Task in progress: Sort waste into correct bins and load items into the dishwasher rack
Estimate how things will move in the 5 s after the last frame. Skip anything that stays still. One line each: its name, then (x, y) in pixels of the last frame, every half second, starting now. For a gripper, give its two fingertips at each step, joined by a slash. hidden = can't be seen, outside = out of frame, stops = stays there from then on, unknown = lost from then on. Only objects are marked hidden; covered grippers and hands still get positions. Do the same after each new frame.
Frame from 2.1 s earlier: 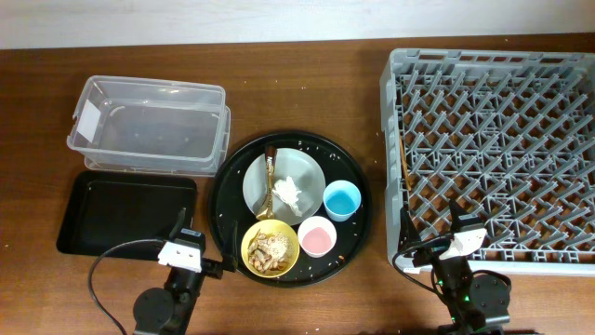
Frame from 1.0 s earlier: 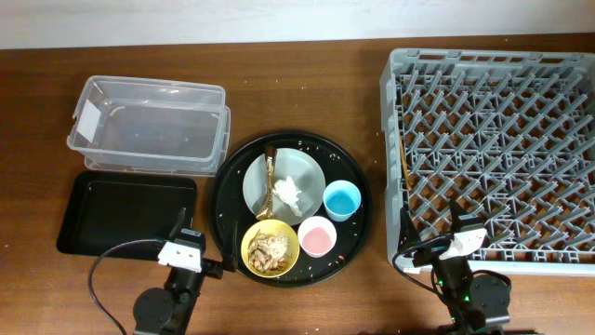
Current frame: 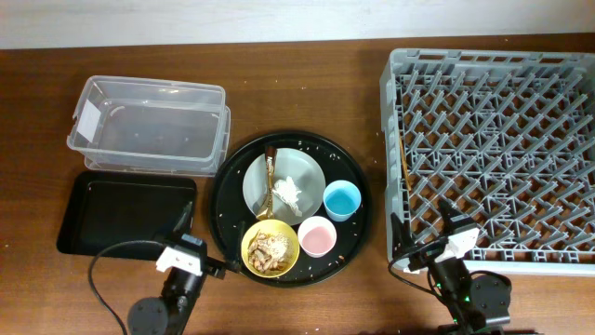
pink cup: (317, 236) (317, 236) (317, 236) (317, 236) (313, 209) (305, 185) (295, 162) (359, 170) (469, 196) (452, 211) (449, 208)
robot's left gripper: (191, 206)/(239, 222) (193, 197)/(244, 222) (264, 188)/(302, 207) (295, 223)/(324, 235) (301, 227)/(301, 227) (268, 149)/(268, 149) (283, 157)/(283, 157) (281, 160)/(286, 156) (273, 163)/(285, 159) (273, 172)/(291, 169) (318, 181)/(342, 195)
robot's right gripper: (394, 213)/(437, 200) (403, 233)/(452, 209) (377, 199)/(416, 186) (385, 191)/(427, 190) (386, 193)/(428, 193) (333, 186)/(351, 156) (291, 182)/(302, 156) (387, 152)/(400, 142) (466, 198)/(488, 213) (439, 187)/(482, 209) (427, 175)/(466, 190)

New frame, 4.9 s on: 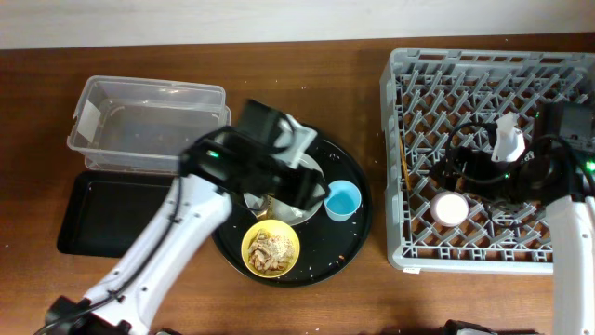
blue cup: (341, 200) (339, 203) (326, 143) (322, 146) (516, 167) (510, 189) (504, 211) stops
yellow bowl: (271, 248) (271, 248) (271, 248) (271, 248) (271, 248) (271, 248) (271, 248) (271, 251) (227, 234) (164, 199) (160, 188)
food scraps: (270, 251) (270, 251) (270, 251) (270, 251) (270, 251) (270, 251) (270, 251) (270, 254) (225, 239) (161, 219) (157, 225)
robot's left gripper: (303, 182)/(329, 193) (328, 195)/(330, 196) (315, 138)/(315, 138) (316, 141)/(316, 141) (274, 142)/(287, 134) (271, 151)/(285, 144) (231, 212)/(265, 215) (294, 261)/(309, 267) (269, 237)/(269, 237) (168, 195)/(168, 195) (154, 178)/(154, 178)
robot's right gripper: (430, 172)/(470, 188) (424, 178)/(462, 194) (365, 178)/(378, 165) (337, 167)/(341, 154) (506, 179)/(525, 194) (490, 185)/(525, 220) (377, 186)/(421, 178) (374, 189)/(418, 182) stops

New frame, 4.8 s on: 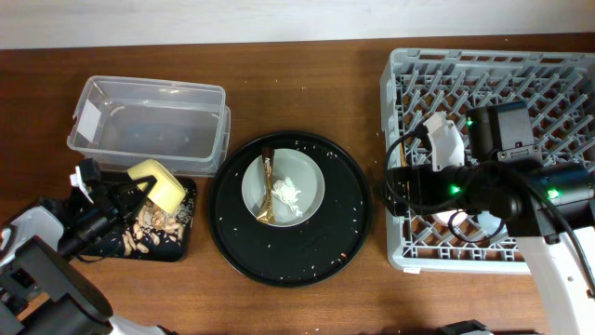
yellow bowl: (157, 185) (164, 192) (251, 210) (265, 228) (278, 245) (284, 252) stops
gold wrapper: (267, 186) (267, 186) (267, 186) (267, 186) (267, 186) (240, 168) (196, 139) (187, 132) hidden hidden (188, 132)
crumpled white tissue: (287, 195) (287, 195) (287, 195) (287, 195) (287, 195) (287, 195) (287, 195) (287, 195) hidden hidden (210, 115)
robot's left gripper: (155, 179)/(155, 179) (159, 182)/(159, 182) (264, 216)/(264, 216) (310, 270)/(310, 270) (268, 203)/(302, 212) (269, 193)/(269, 193) (209, 125)/(209, 125) (223, 135)/(244, 132) (281, 197)/(302, 203) (210, 110)/(210, 110) (176, 122)/(212, 116)
robot's right gripper: (374, 190)/(418, 184) (375, 194)/(419, 188) (379, 187)/(425, 184) (386, 186)/(434, 186) (387, 186)/(435, 186) (387, 186)/(435, 186) (387, 183)/(435, 183) (387, 185)/(435, 185) (387, 187)/(435, 187) (387, 188)/(436, 189) (387, 191)/(436, 192)

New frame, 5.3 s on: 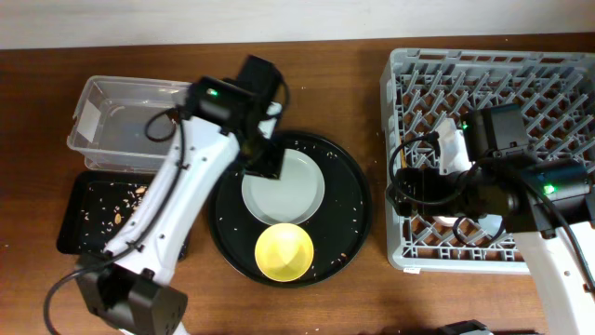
yellow bowl: (284, 252) (284, 252) (284, 252) (284, 252) (284, 252) (284, 252) (284, 253) (314, 239) (503, 109) (492, 121) (466, 134)
robot's left gripper: (249, 168)/(277, 173) (198, 197)/(259, 207) (134, 196)/(204, 198) (156, 211)/(210, 213) (168, 214)/(218, 217) stops
robot's right gripper: (388, 195)/(436, 196) (388, 194)/(436, 196) (388, 194)/(436, 196) (388, 194)/(436, 196) (388, 194)/(436, 196) (387, 191)/(435, 192) (312, 245)/(341, 237) (318, 255)/(318, 255) (533, 133)/(534, 134) (529, 135)/(529, 135) (438, 145)/(483, 136)

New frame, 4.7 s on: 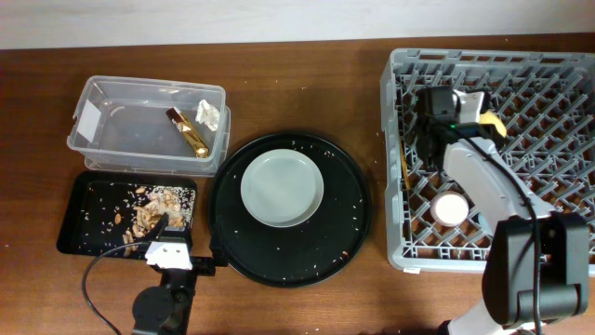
yellow bowl: (478, 127) (455, 140) (451, 142) stops
grey plate: (282, 188) (282, 188) (313, 165) (416, 126) (545, 113) (523, 139) stops
robot's right gripper: (489, 141)/(502, 140) (376, 153)/(409, 149) (314, 203)/(321, 203) (471, 130)/(471, 130) (573, 143)/(573, 143) (485, 133)/(506, 134) (314, 232)/(333, 229) (322, 218)/(352, 210) (402, 190)/(457, 175) (407, 211)/(453, 203) (408, 207)/(454, 199)

